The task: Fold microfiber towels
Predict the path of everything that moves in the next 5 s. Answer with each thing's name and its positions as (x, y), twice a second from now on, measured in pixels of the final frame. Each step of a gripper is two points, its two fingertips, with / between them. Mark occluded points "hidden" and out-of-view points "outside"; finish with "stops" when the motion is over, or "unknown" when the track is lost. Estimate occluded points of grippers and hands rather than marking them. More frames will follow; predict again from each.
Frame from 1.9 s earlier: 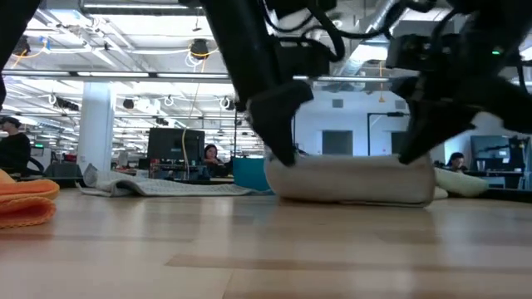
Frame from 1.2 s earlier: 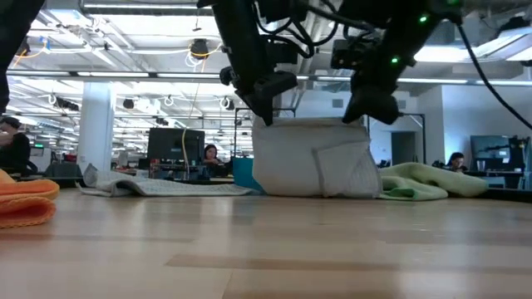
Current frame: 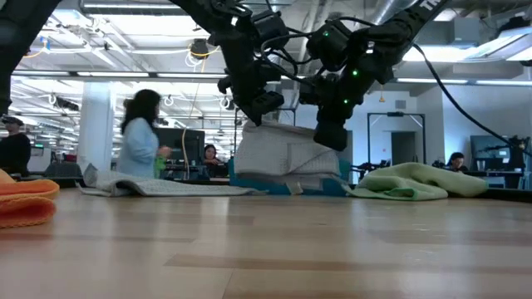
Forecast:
robot's left gripper: (255, 125)/(255, 125) (257, 124)/(257, 124) (257, 142)/(257, 142) (257, 146)/(257, 146) (257, 140)/(257, 140) (252, 142)/(254, 143) (248, 149)/(253, 153) (259, 131)/(264, 133) (224, 78)/(228, 79) (156, 61)/(158, 57) (28, 112)/(20, 113)
robot's right gripper: (319, 132)/(319, 132) (320, 126)/(320, 126) (319, 134)/(319, 134) (318, 138)/(318, 137) (317, 136)/(317, 136) (319, 139)/(319, 137) (322, 142)/(324, 135) (327, 118)/(333, 110) (324, 112)/(320, 106) (311, 110)/(306, 105) (317, 90)/(310, 87)

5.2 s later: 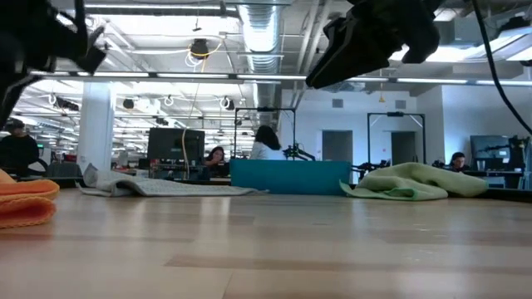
orange microfiber towel: (23, 201) (23, 201) (23, 201) (25, 181) (58, 165) (101, 154) (127, 157) (145, 159) (161, 155) (167, 154) (168, 154)
robot's left gripper: outside outside outside (22, 139)/(22, 139) (111, 65)/(111, 65) (144, 46)/(144, 46) (158, 41)/(158, 41) (180, 32)/(180, 32) (187, 28)/(187, 28) stops
robot's right gripper: (314, 84)/(307, 82) (313, 86)/(307, 83) (312, 86)/(307, 84) (307, 81)/(303, 81) (267, 79)/(266, 81) (220, 90)/(224, 93) (202, 94)/(209, 97) (199, 99)/(204, 104) (221, 135)/(222, 139) (249, 163)/(247, 165) (271, 182)/(268, 184)

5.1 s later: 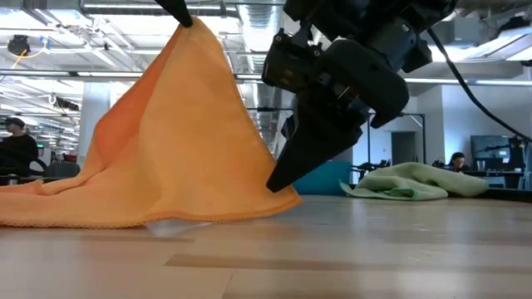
orange microfiber towel: (168, 154) (181, 142) (221, 129) (275, 111) (293, 91) (281, 88) (280, 92) (290, 102) (278, 122) (266, 141) (254, 161)
robot's left gripper: (189, 27)/(189, 27) (188, 28)/(188, 28) (175, 30)/(175, 30) (193, 24)/(193, 24) outside outside outside (168, 7)/(168, 7) (61, 71)/(61, 71) outside (106, 99)/(106, 99)
robot's right gripper: (274, 184)/(270, 186) (290, 186)/(290, 186) (341, 84)/(341, 84) (357, 35)/(357, 35) outside outside outside (420, 31)/(420, 31) (503, 83)/(500, 83) (529, 91)/(526, 91) (389, 126)/(389, 125)

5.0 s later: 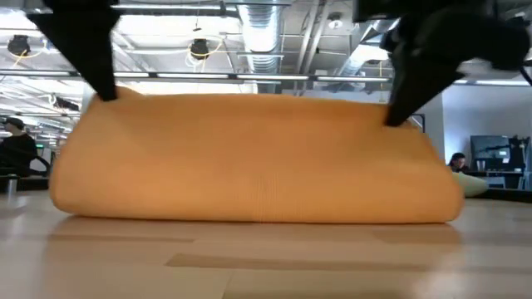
orange microfiber towel: (254, 161) (246, 171) (239, 180) (235, 189) (247, 197) (247, 197) (247, 197) (247, 197) (247, 196) (255, 194) (276, 190)
robot's left gripper: (106, 99)/(106, 99) (144, 126)/(144, 126) (151, 134)/(151, 134) (159, 134)/(161, 139) (156, 132)/(159, 144) (105, 151)/(101, 160) (134, 154)/(121, 164) (109, 189)/(96, 202) (107, 199)/(96, 213) (124, 171)/(124, 172) (230, 155)/(230, 155)
robot's right gripper: (389, 126)/(389, 125) (360, 140)/(360, 140) (350, 144)/(350, 142) (345, 153)/(346, 147) (345, 157)/(349, 145) (359, 104)/(360, 99) (370, 81)/(367, 80) (371, 73)/(367, 73) (369, 74)/(365, 74) (374, 74)/(369, 73) (387, 59)/(382, 61)

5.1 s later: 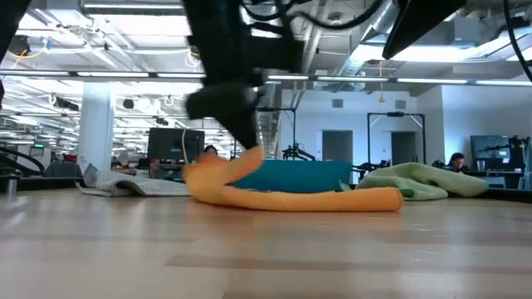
orange microfiber towel: (280, 189) (310, 180) (324, 182) (326, 189) (327, 194) (327, 194) (327, 194) (325, 195) (314, 195) (295, 195) (291, 196)
robot's left gripper: (256, 155)/(256, 155) (325, 134)/(325, 134) (351, 135)/(351, 135) (357, 132)/(358, 135) (344, 136)/(349, 141) (273, 139)/(271, 146) (268, 164)/(268, 172) (254, 181)/(254, 189) (238, 197)/(236, 204) (228, 205)/(227, 210) (227, 205)/(230, 208)
robot's right gripper: (390, 54)/(385, 56) (398, 35)/(392, 40) (397, 35)/(392, 40) (397, 35)/(392, 40) (398, 36)/(393, 41) (418, 78)/(405, 83) (402, 127)/(390, 130) (393, 185)/(382, 181) (382, 202)/(377, 195) (370, 202)/(367, 194) (368, 193)/(365, 185)

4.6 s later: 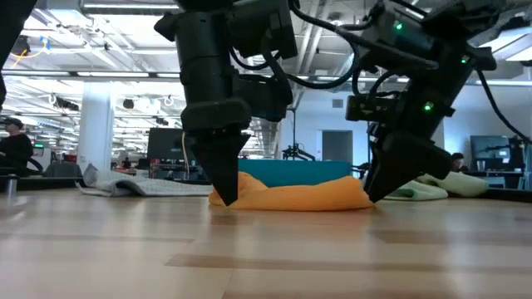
orange microfiber towel: (291, 194) (291, 196) (291, 199) (289, 199) (286, 199) (282, 199) (278, 199) (284, 181) (289, 163) (293, 157) (302, 149)
robot's left gripper: (228, 206)/(228, 210) (229, 196)/(231, 197) (230, 174)/(221, 182) (218, 199)/(210, 212) (218, 200)/(209, 214) (217, 204)/(208, 217) (212, 209)/(209, 216) (226, 185)/(226, 185) (243, 127)/(243, 127) (251, 122)/(251, 122) (262, 123)/(262, 123)
robot's right gripper: (368, 201)/(365, 193) (371, 183)/(367, 175) (393, 161)/(374, 152) (376, 186)/(356, 173) (379, 194)/(360, 182) (373, 218)/(356, 204) (369, 220)/(365, 216) (369, 173)/(369, 173) (353, 136)/(353, 136) (341, 130)/(341, 130) (340, 131)/(340, 131)

